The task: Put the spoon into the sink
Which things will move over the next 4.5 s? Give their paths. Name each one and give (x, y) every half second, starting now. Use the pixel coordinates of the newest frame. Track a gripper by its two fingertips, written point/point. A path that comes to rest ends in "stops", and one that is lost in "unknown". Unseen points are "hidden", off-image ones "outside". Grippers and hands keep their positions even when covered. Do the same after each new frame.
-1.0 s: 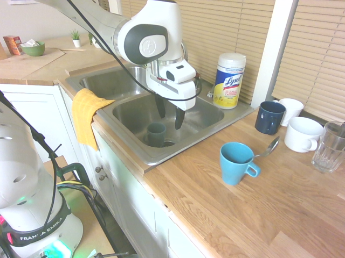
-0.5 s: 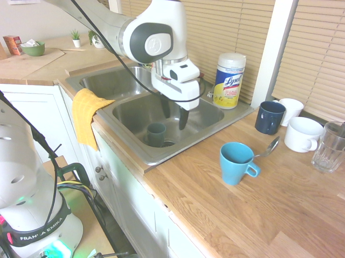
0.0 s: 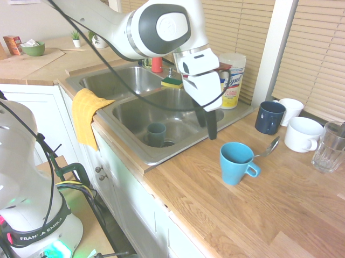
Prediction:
metal spoon: (256, 156) (256, 156) (256, 156) (256, 156) (256, 157) (256, 158) (258, 157) (261, 155) (263, 127) (246, 59)
light blue mug: (237, 163) (237, 163) (237, 163) (237, 163) (237, 163) (236, 165) (234, 168) (232, 172) stops
robot gripper: (203, 126)/(213, 139) (229, 144)/(237, 156) (245, 151)/(253, 164) (249, 154)/(257, 168) (253, 157)/(257, 167) (255, 159)/(258, 165) (257, 159)/(260, 164) (259, 158)/(261, 161) (265, 127)/(266, 130) (246, 56)/(247, 58)

